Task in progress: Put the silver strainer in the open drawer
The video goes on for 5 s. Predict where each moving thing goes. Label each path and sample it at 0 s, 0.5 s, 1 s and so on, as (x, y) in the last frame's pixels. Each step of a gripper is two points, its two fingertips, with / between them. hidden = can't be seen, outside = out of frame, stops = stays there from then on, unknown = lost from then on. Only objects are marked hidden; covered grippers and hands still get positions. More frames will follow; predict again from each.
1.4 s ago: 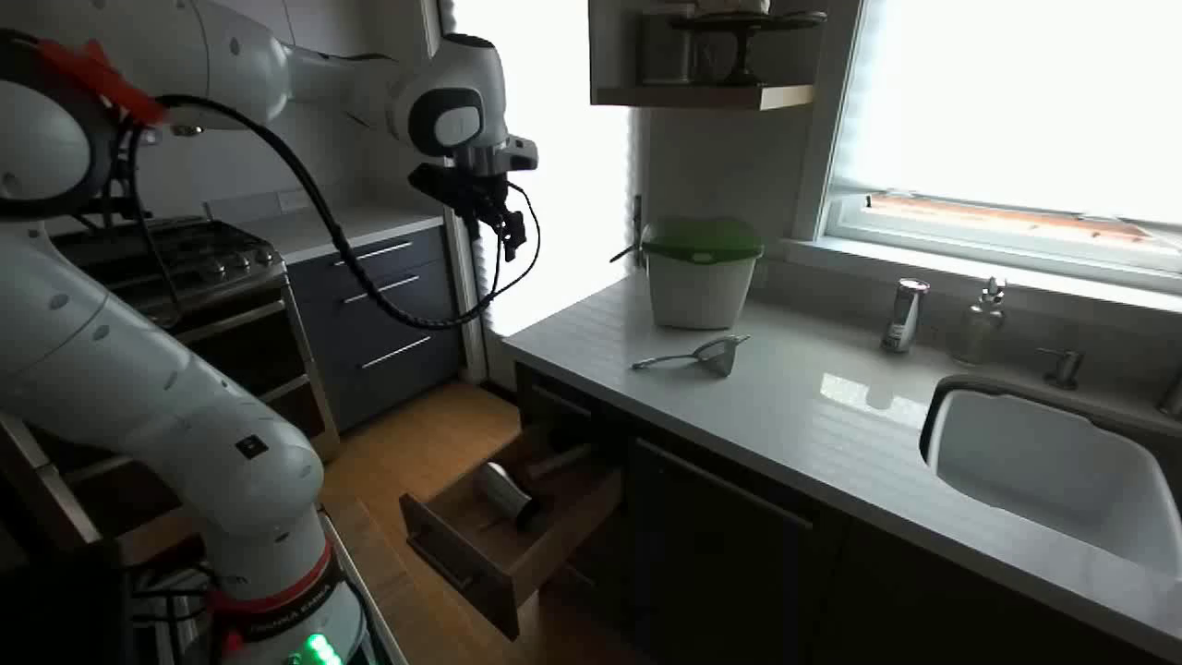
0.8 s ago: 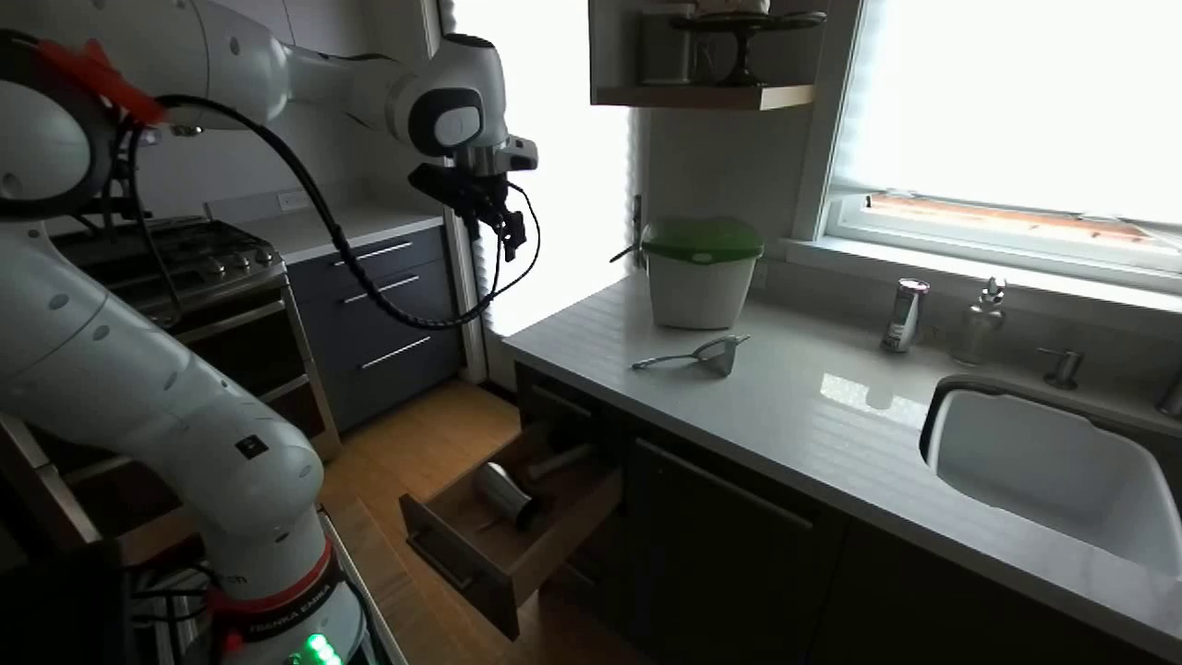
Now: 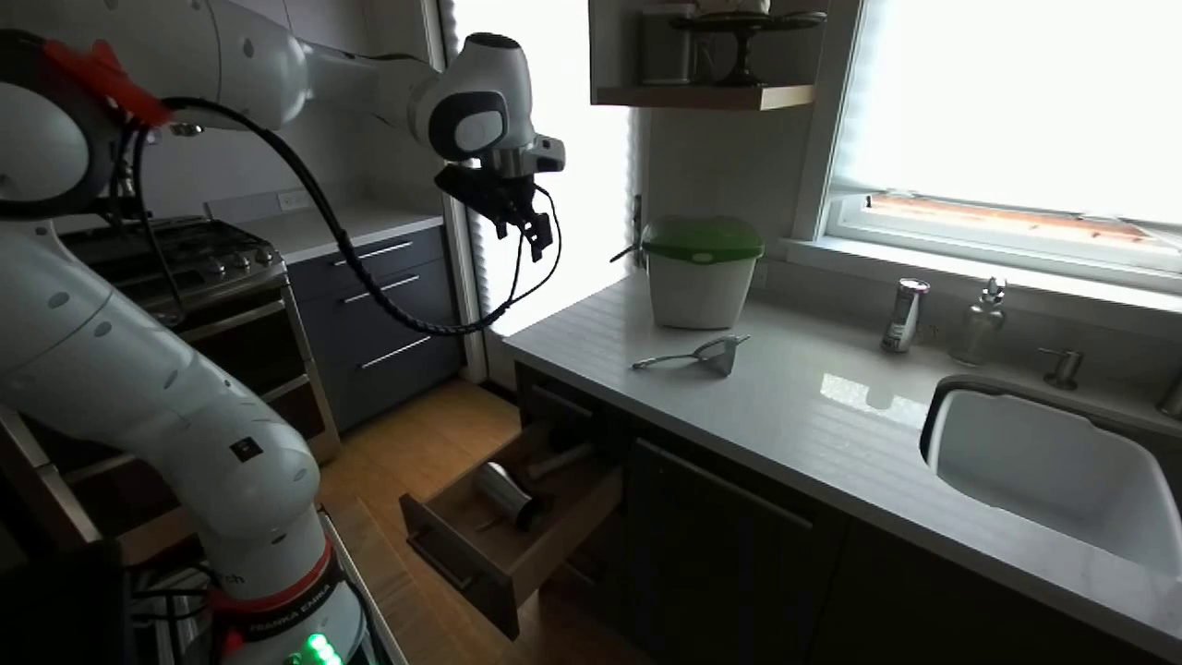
silver strainer: (698, 357) (698, 357) (698, 357) (698, 357) (698, 357) (698, 357) (699, 357) (699, 350) (681, 342) (637, 350) (580, 374)
gripper: (536, 261)/(503, 240) (624, 296)/(596, 271) (657, 342)/(634, 312) (664, 350)/(642, 319) (673, 363)/(654, 332) (679, 373)/(664, 340) (679, 367)/(670, 343) (680, 361)/(678, 356) (675, 350)/(674, 349) (608, 360)/(608, 358) (551, 392)/(551, 390)

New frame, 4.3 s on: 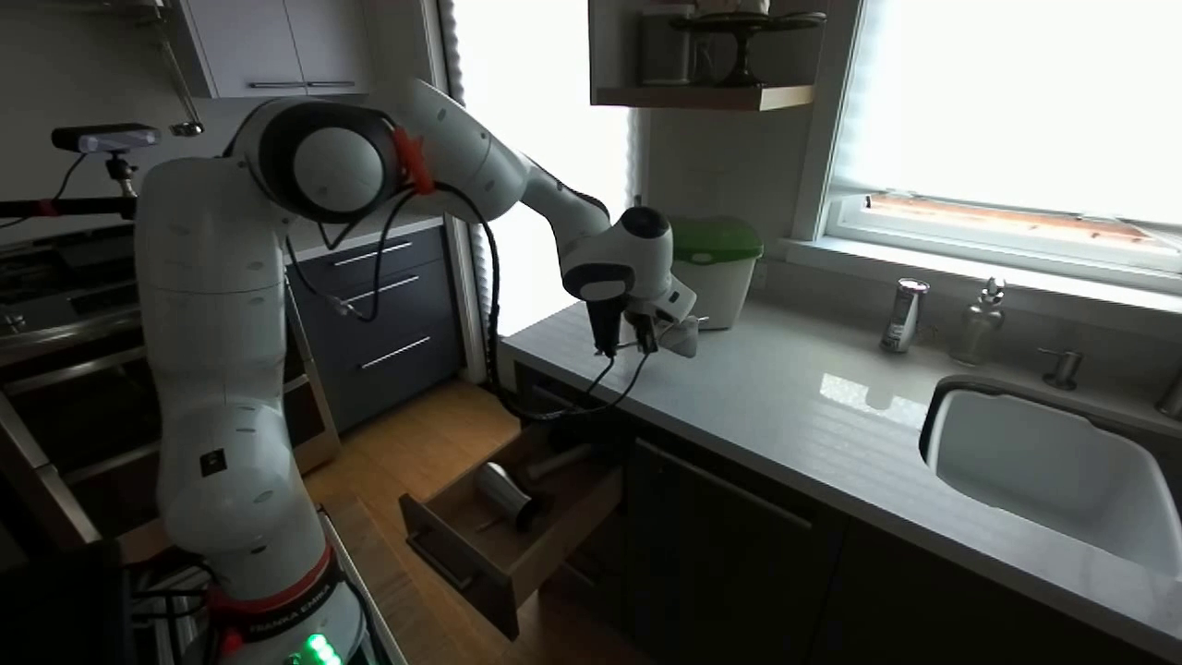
silver strainer: (663, 338) (607, 363) (559, 385) (564, 412) (566, 440) (556, 453) (546, 467) (548, 475) (552, 483) stops
gripper: (642, 350)/(641, 349) (576, 375)/(576, 373) (541, 394)/(540, 393) (550, 419)/(550, 417) (545, 443)/(545, 441) (536, 456)/(537, 454) (525, 467)/(526, 466) (531, 477)/(531, 475) (542, 483)/(542, 482) (548, 486)/(548, 475) (530, 504)/(526, 474)

